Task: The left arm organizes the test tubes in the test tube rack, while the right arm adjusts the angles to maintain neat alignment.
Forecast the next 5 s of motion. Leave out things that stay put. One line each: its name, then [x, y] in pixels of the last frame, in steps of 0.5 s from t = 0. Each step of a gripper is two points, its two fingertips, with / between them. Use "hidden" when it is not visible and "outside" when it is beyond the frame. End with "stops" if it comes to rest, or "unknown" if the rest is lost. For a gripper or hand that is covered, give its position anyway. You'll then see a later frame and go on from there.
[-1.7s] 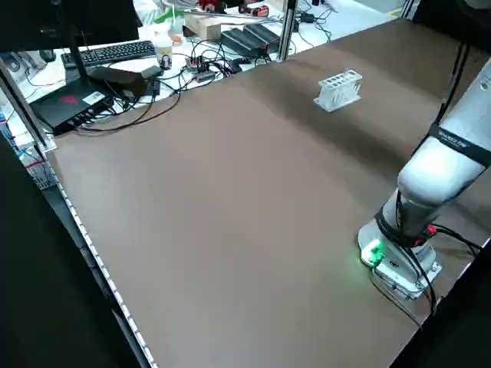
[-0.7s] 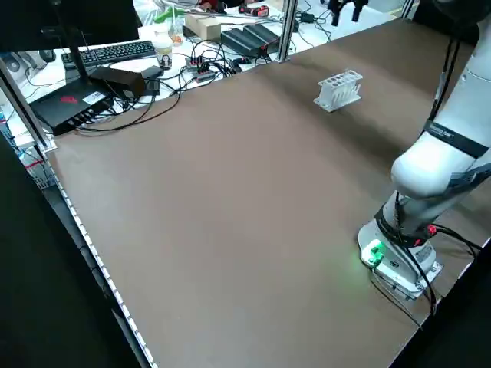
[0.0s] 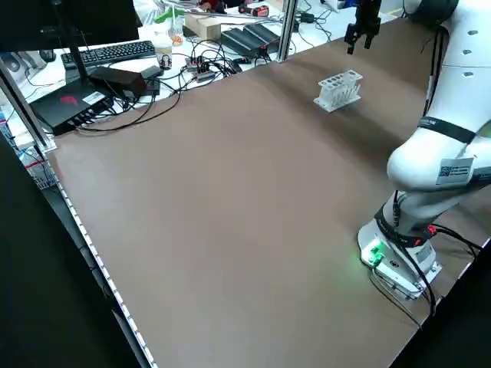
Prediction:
black robot gripper: [350, 54]/[367, 48] [346, 60]/[362, 54] [342, 66]/[357, 61] [345, 69]/[358, 63] [345, 71]/[357, 66] [345, 74]/[355, 70] [345, 77]/[353, 74] stops

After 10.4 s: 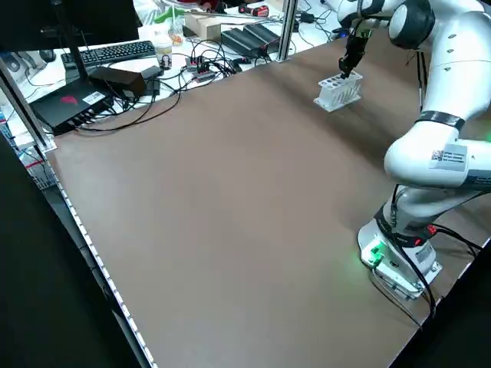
clear glass test tube: [342, 85] [342, 85] [342, 85] [342, 85] [342, 85] [343, 84] [344, 81] [345, 78] [345, 73] [343, 67] [341, 61]
black robot gripper: [342, 78]/[346, 77] [342, 78]/[346, 77] [342, 78]/[346, 76] [342, 77]/[346, 76] [342, 76]/[346, 75] [343, 75]/[346, 74] [344, 71]/[347, 70] [345, 67]/[348, 66] [345, 62]/[349, 61] [343, 56]/[347, 55] [342, 50]/[346, 49]

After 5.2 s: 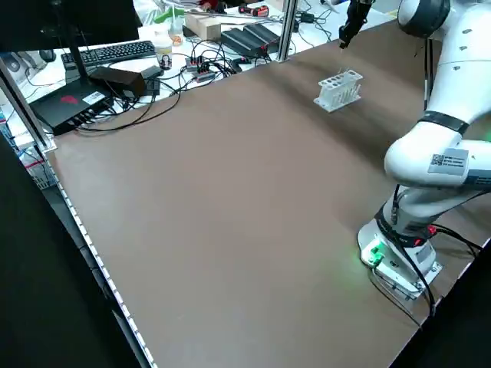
clear glass test tube: [341, 59] [341, 62] [342, 64] [342, 67] [341, 71] [341, 75] [340, 79] stops
black robot gripper: [341, 48]/[345, 47] [342, 50]/[346, 49] [343, 53]/[346, 52] [343, 56]/[347, 55] [342, 59]/[346, 58] [342, 63]/[345, 62] [339, 64]/[347, 61] [337, 64]/[348, 60] outside outside outside

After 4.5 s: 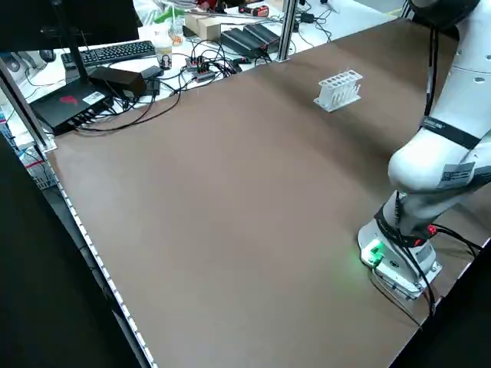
black robot gripper: outside outside [354, 46]/[357, 48] [350, 51]/[352, 53] [343, 59]/[345, 62] [336, 68]/[338, 70] [336, 67]/[339, 69] [337, 66]/[340, 68] [338, 64]/[341, 67] [358, 40]/[361, 43] [378, 16]/[381, 19]

